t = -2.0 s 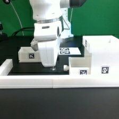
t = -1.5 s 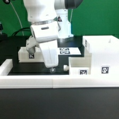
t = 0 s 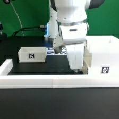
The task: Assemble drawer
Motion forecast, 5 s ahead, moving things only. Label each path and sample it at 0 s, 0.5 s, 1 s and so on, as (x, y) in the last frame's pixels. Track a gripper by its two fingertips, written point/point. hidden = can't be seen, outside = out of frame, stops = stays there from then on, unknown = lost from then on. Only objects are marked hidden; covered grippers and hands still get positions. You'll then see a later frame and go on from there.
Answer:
gripper: (76, 72)/(75, 62) (65, 69)/(65, 60) (47, 56)/(50, 49) (38, 54)/(44, 47) (34, 49)/(46, 44) (33, 48)/(48, 44) (34, 48)/(50, 46) (36, 53)/(52, 51) (38, 56)/(53, 55) (37, 57)/(53, 55) (41, 56)/(56, 55)

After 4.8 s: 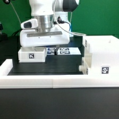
white drawer with knob: (33, 54) (33, 54) (35, 54) (35, 54) (36, 52) (39, 47) (44, 49) (49, 51) (54, 52) (59, 51) (59, 52)
gripper: (38, 56)/(53, 55) (40, 56)/(55, 55) (45, 55)/(50, 55) (47, 55)/(48, 55) (48, 53)/(49, 53) (50, 47)/(51, 47) (49, 50)/(50, 50) (50, 50)/(51, 50) (48, 49)/(48, 49) (52, 51)/(52, 50) (53, 51)/(53, 50)

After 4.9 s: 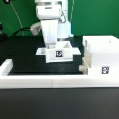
white drawer with knob: (59, 52) (62, 52) (67, 54) (69, 55) (70, 55) (73, 56) (72, 57) (73, 57) (75, 57) (75, 57) (74, 57)
gripper: (52, 51)/(52, 51) (55, 52)/(55, 51) (57, 52)/(56, 52) (58, 53)/(58, 53) (61, 54)/(61, 54) (63, 54)/(62, 54) (63, 55)/(62, 55) (64, 56)/(64, 55) (66, 56)/(65, 55) (65, 56)/(65, 55) (64, 56)/(64, 56)

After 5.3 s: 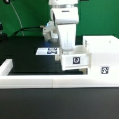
white drawer with knob: (74, 58) (76, 58) (76, 58) (76, 58) (78, 57) (78, 57) (78, 58) (77, 58) (77, 58) (77, 58) (78, 57)
gripper: (65, 56)/(65, 56) (67, 56)/(67, 56) (68, 56)/(68, 56) (68, 56)/(67, 56) (69, 56)/(69, 56) (69, 56)/(69, 56) (69, 56)/(69, 56) stops

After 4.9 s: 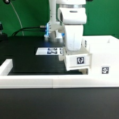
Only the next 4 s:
white drawer with knob: (78, 57) (78, 57) (78, 57) (78, 57) (78, 57) (80, 57) (84, 56) (91, 56) (96, 56)
gripper: (68, 56)/(68, 56) (69, 57)/(68, 54) (69, 45)/(66, 39) (49, 39)/(48, 34) (45, 55)/(44, 48) (50, 59)/(50, 51) (62, 59)/(62, 50) (67, 59)/(67, 50) (73, 59)/(72, 50)

